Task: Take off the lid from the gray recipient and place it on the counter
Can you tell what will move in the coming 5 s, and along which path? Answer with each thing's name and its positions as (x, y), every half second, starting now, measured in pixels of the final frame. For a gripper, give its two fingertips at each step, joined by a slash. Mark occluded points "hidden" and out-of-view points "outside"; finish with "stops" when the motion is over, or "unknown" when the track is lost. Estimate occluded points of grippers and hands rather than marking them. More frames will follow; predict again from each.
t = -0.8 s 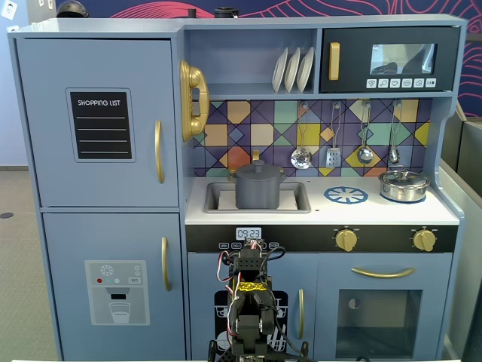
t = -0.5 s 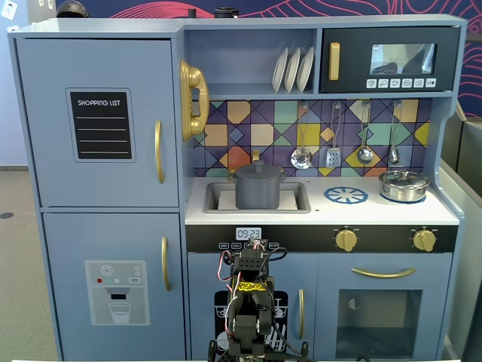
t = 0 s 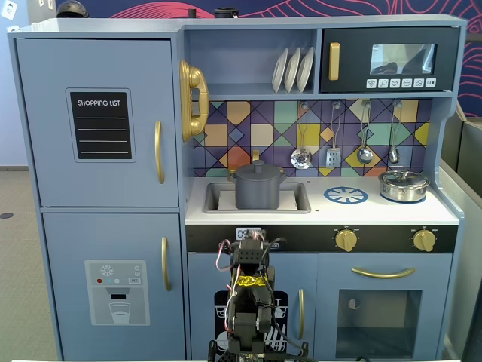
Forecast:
gray pot lid: (258, 170) (258, 170) (258, 170) (258, 170) (258, 170) (258, 170) (258, 168) (270, 161) (302, 161) (329, 188) (333, 199)
black robot gripper: (251, 249)/(257, 249) (250, 183)/(257, 183) (251, 174)/(263, 174) (252, 168)/(268, 167) (253, 166)/(268, 166) (253, 165)/(265, 165) (253, 162)/(261, 162) (264, 155)/(273, 156) (296, 155)/(305, 156) (323, 182)/(331, 183) (329, 193)/(337, 193)

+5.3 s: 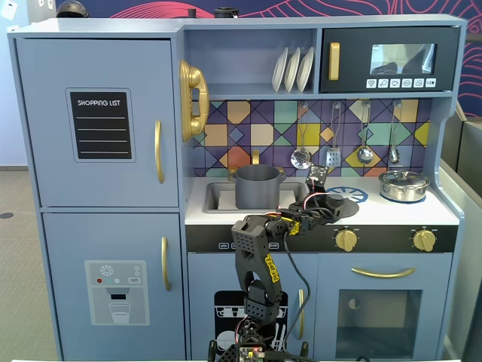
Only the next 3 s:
black robot gripper: (332, 199)/(341, 199) (309, 200)/(317, 200) (285, 201)/(293, 201) (261, 201)/(270, 202) (252, 254)/(258, 254) (251, 265)/(257, 265) (251, 265)/(257, 265)

